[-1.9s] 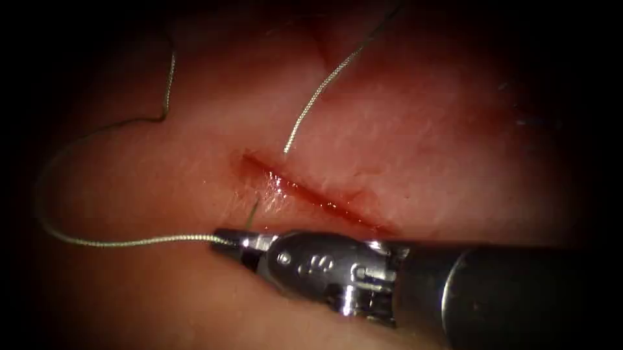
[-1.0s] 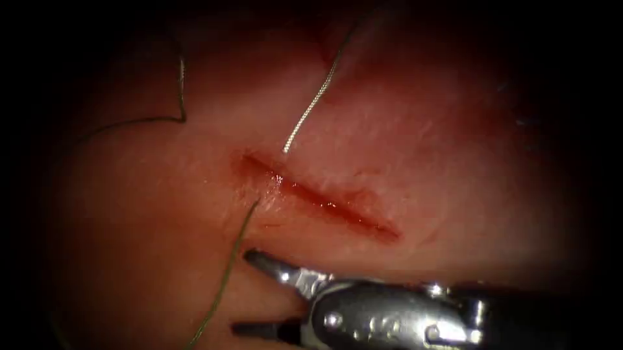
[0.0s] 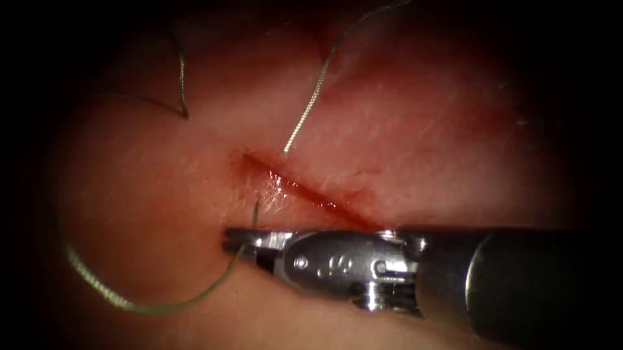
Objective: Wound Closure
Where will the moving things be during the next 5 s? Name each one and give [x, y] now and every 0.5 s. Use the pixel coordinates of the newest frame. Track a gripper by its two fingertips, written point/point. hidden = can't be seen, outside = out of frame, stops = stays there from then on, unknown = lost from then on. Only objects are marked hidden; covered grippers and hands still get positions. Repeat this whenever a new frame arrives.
green suture thread: [209, 199] [255, 180] [252, 180] [251, 180] [251, 180] [247, 180] [256, 182] [258, 183] [254, 183] stops
right gripper: [225, 233]/[223, 245] outside outside outside [270, 207]/[258, 268] [246, 220]/[241, 245] outside outside outside [284, 186]/[276, 247] [244, 186]/[237, 234]

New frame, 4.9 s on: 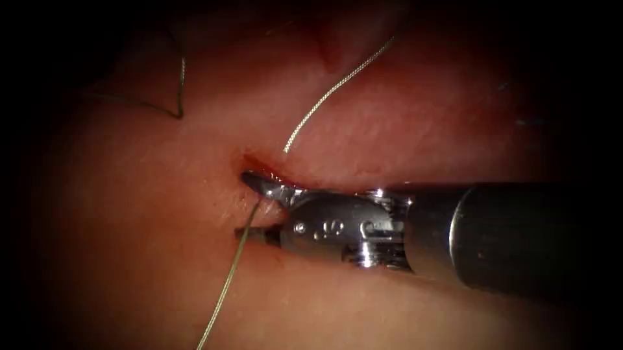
green suture thread: [251, 183] [249, 183] [261, 184] stops
right gripper: [242, 176]/[235, 232] [250, 227]/[248, 239] outside outside [365, 269]/[352, 334] [304, 234]/[297, 271] [255, 206]/[253, 221] outside outside outside [345, 235]/[327, 304]

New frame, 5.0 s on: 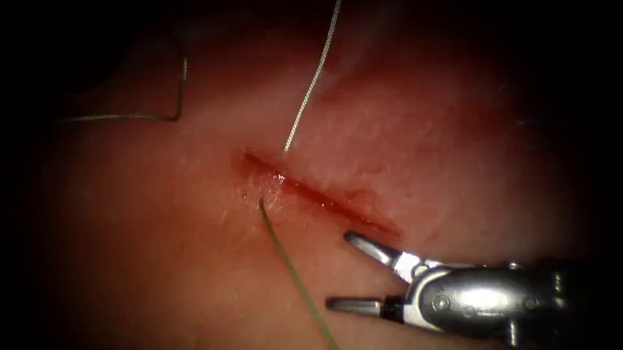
right gripper: [345, 235]/[327, 304] [263, 182]/[248, 245] [260, 206]/[258, 218] outside outside outside [450, 269]/[437, 337] [324, 195]/[312, 259] [266, 177]/[256, 235] [263, 172]/[255, 219] [273, 212]/[270, 236]

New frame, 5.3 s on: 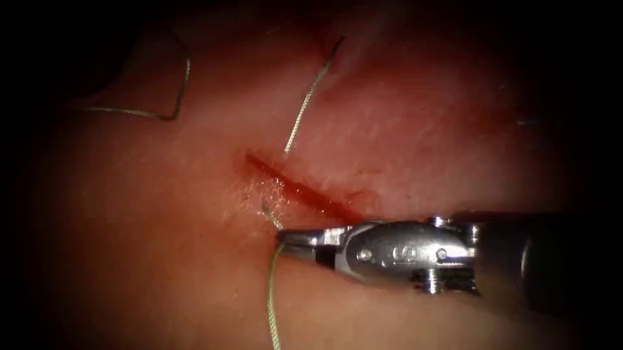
green suture thread: [259, 191] [260, 195] [260, 196] [259, 196] [259, 196] [257, 196] [254, 195] [256, 193] [262, 189] [268, 187] [273, 187]
curved suture needle: [121, 63] [122, 65] [124, 67] [127, 69] [127, 69] [127, 69] [127, 69] [128, 70] [130, 72] [136, 75] [154, 86]
right gripper: [279, 235]/[278, 247] [300, 271]/[297, 297] [332, 218]/[319, 251] [374, 106]/[344, 142] [311, 127]/[285, 158] [290, 110]/[273, 131] [295, 102]/[288, 114] [312, 93]/[305, 110] [336, 82]/[323, 115] [362, 78]/[343, 123] [388, 93]/[370, 142]

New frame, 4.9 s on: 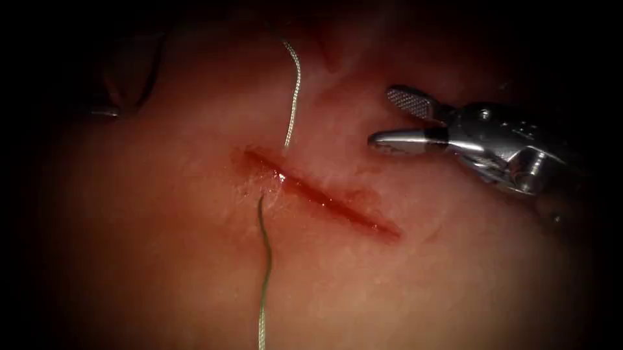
curved suture needle: [150, 81] [171, 107] stops
left gripper: outside outside outside outside [309, 324]/[268, 349] [291, 319]/[286, 324] [287, 263]/[281, 276] [292, 245]/[286, 259] [291, 241]/[285, 255] [301, 201]/[261, 278] [313, 197]/[256, 298]
right gripper: [387, 92]/[369, 141] [391, 96]/[375, 147] [402, 99]/[385, 151] [412, 101]/[396, 156] [422, 104]/[406, 160] [376, 132]/[367, 198] [294, 151]/[298, 232] [256, 137]/[260, 203] [225, 157]/[228, 180] [244, 149]/[245, 162] [259, 129]/[260, 140]

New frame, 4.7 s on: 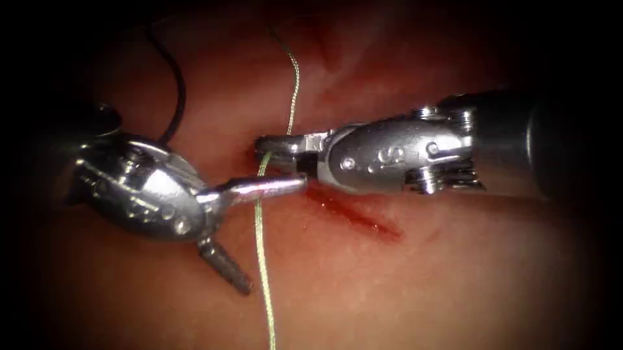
green suture thread: [273, 177] [274, 176] [276, 175] [276, 175] [274, 175] [250, 164] [209, 131] [215, 136] [225, 153] [248, 170] [242, 175]
left gripper: [306, 181]/[248, 291] [318, 208]/[262, 303] [330, 235]/[276, 315] [319, 276]/[285, 326] [301, 322]/[294, 335] [241, 274]/[235, 289] [137, 177]/[132, 192] [166, 165]/[162, 180] [214, 164]/[210, 178] [269, 192]/[265, 205] [272, 191]/[268, 206]
right gripper: [256, 143]/[257, 156] [261, 119]/[261, 130] [266, 95]/[266, 105] [268, 91]/[268, 101] [269, 92]/[269, 102] [280, 112]/[280, 133] [290, 122]/[287, 193] [309, 89]/[306, 123] [265, 98]/[265, 108] [221, 96]/[221, 107] [214, 90]/[210, 119]

